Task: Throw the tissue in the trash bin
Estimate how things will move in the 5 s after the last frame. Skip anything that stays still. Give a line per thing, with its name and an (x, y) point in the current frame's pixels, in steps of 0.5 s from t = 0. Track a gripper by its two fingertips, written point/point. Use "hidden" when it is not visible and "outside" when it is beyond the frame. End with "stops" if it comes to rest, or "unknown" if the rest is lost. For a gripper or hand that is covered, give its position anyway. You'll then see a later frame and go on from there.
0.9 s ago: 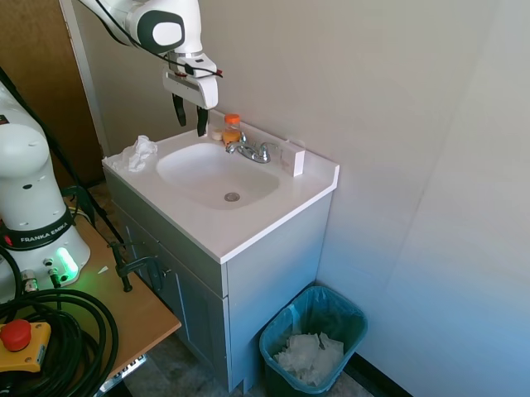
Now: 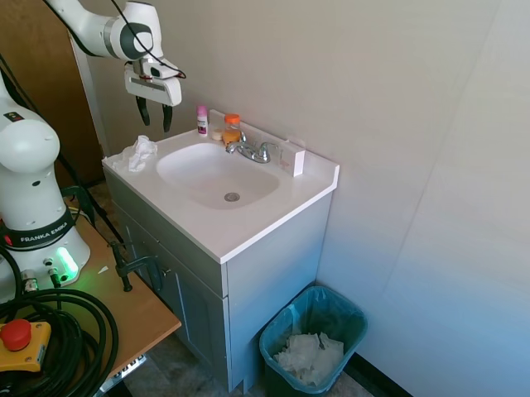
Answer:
crumpled white tissue: (137, 154) (138, 155) (139, 155) (142, 155) (153, 142) (202, 119) (280, 160) (323, 218) (324, 240) (321, 250) (316, 265)
robot gripper: (147, 125)/(166, 131) (134, 150)/(154, 157) (137, 152)/(156, 160) (143, 152)/(155, 158) (159, 139)/(164, 143) (213, 116)/(215, 117) (292, 158)/(293, 160) (335, 217)/(335, 221) (337, 239)/(337, 242) (334, 236)/(335, 246) (332, 227)/(334, 248)

